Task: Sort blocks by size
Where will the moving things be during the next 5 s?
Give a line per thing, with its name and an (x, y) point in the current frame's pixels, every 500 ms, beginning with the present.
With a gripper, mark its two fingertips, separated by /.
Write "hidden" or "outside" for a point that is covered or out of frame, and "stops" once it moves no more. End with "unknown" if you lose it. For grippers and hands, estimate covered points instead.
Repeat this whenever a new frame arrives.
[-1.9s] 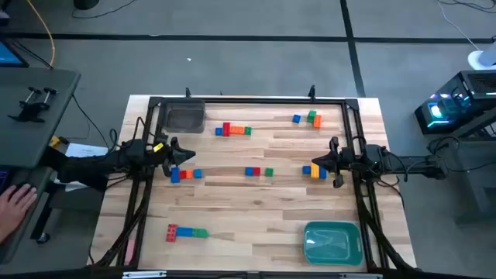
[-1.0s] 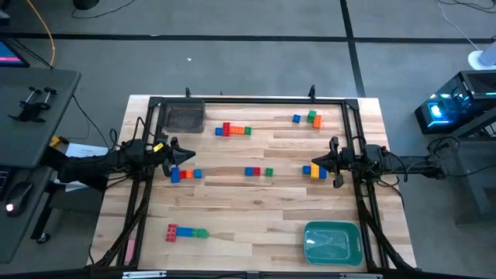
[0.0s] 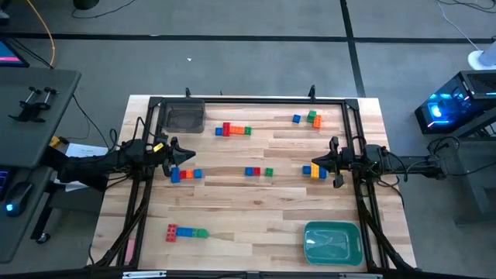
robot's left gripper: (196, 154)/(196, 154) (196, 154)/(196, 154) (196, 154)/(196, 154) (196, 154)/(196, 154) (196, 154)/(196, 154) (196, 154)/(196, 154) (196, 154)/(196, 154) (196, 153)/(196, 153) (197, 131)/(198, 133) (199, 161)/(202, 170) (201, 167)/(201, 177)

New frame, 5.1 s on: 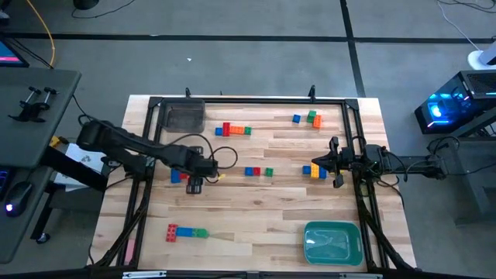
robot's left gripper: (201, 167)/(200, 178) (202, 167)/(202, 178) (199, 169)/(199, 179) (202, 172)/(202, 176) (195, 113)/(197, 117) (184, 107)/(190, 114) (202, 139)/(203, 149) (195, 163)/(194, 174) (199, 159)/(199, 170) (240, 121)/(241, 132) (245, 117)/(244, 127)

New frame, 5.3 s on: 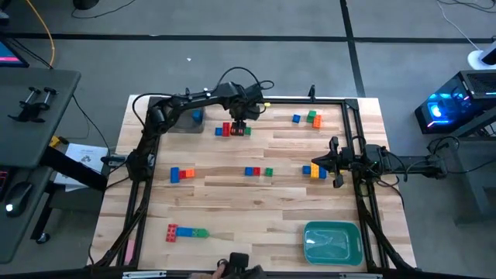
long orange block: (237, 130) (237, 130) (237, 130) hidden hidden (239, 91) (244, 128) (274, 174) (292, 226) (312, 230) (331, 235)
robot's left gripper: (242, 117)/(241, 126) (240, 121)/(238, 130) (240, 122)/(237, 131) (238, 126)/(237, 135) (238, 126)/(238, 130) (239, 99)/(240, 103) (239, 124)/(239, 128) (276, 174)/(276, 179) (296, 225)/(293, 231) (316, 240)/(313, 246) (322, 232)/(315, 249)

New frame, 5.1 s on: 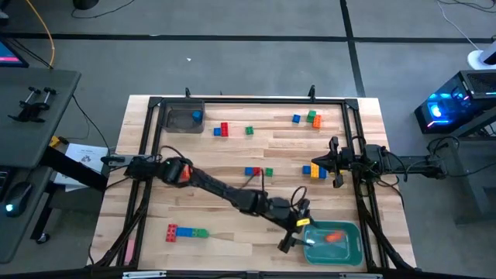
long blue block: (322, 170) (322, 170) (322, 170) (322, 170) (322, 170) (322, 170) (321, 170) (314, 170) (308, 170) (310, 171) (313, 172)
long yellow block: (315, 170) (315, 170) (315, 170) (315, 170) (315, 170) (315, 170) (313, 170) (306, 169) (300, 169) stops
small blue block: (306, 170) (306, 170) (306, 170) (306, 170) (306, 170) (306, 170) (305, 170) (298, 169) (292, 168) stops
robot's left gripper: (321, 228)/(314, 245) (293, 167)/(288, 183) (238, 145)/(242, 153) (207, 115)/(211, 124) (186, 106)/(191, 117) (185, 110)/(190, 120) stops
robot's right gripper: (311, 160)/(311, 160) (311, 160)/(311, 160) (312, 158)/(312, 158) (325, 139)/(325, 139) (305, 113)/(305, 113) (322, 159)/(328, 156) (319, 170)/(328, 169) (326, 167)/(326, 167) (313, 164)/(313, 164) (307, 168)/(307, 168) (315, 171)/(315, 171)

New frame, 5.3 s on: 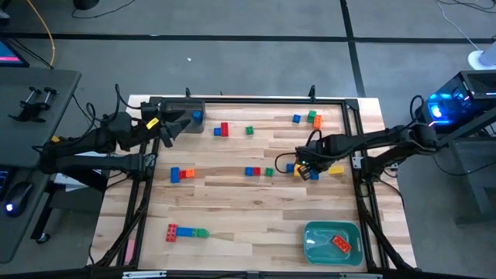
long blue block: (314, 172) (314, 172) (314, 172) (311, 172) (294, 171) (276, 170) (261, 169) (255, 167) (250, 165) (232, 151) (196, 119)
robot's left gripper: (186, 111)/(191, 119) (186, 113)/(191, 121) (186, 113)/(191, 121) (186, 113)/(191, 120) (202, 113)/(207, 124) (248, 142)/(244, 157) (260, 160)/(254, 174) (260, 168)/(256, 177) (258, 169)/(257, 172) (224, 139)/(224, 142) (186, 112)/(188, 114)
robot's right gripper: (316, 168)/(316, 168) (310, 168)/(322, 165) (309, 175)/(322, 174) (310, 177)/(319, 176) (307, 169)/(313, 167) (272, 169)/(273, 166) (263, 179)/(264, 175) (260, 179)/(260, 175) (258, 180)/(259, 173) (268, 154)/(269, 145) (287, 129)/(293, 119)

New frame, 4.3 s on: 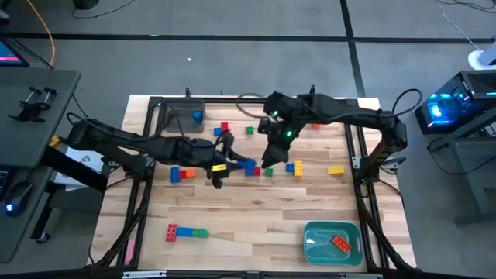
long blue block: (246, 164) (210, 132) (186, 113) (185, 112) (185, 112) (197, 118) (211, 126) (225, 133) (281, 185) (312, 217) (327, 236)
robot's left gripper: (247, 159)/(246, 162) (194, 119)/(195, 122) (180, 110)/(183, 112) (180, 110)/(183, 111) (180, 110)/(183, 111) (180, 109)/(183, 111) (181, 110)/(184, 112) (224, 131)/(225, 133) (279, 190)/(279, 194) (323, 224)/(322, 229) (324, 230)/(321, 242)
robot's right gripper: (263, 167)/(263, 160) (279, 138)/(283, 128) (303, 120)/(312, 110) (322, 111)/(332, 102) (325, 110)/(336, 103) (325, 110)/(336, 103) (325, 110)/(336, 103) (325, 110)/(336, 102) (322, 113)/(332, 105) (321, 115)/(331, 108) (319, 109)/(329, 104)

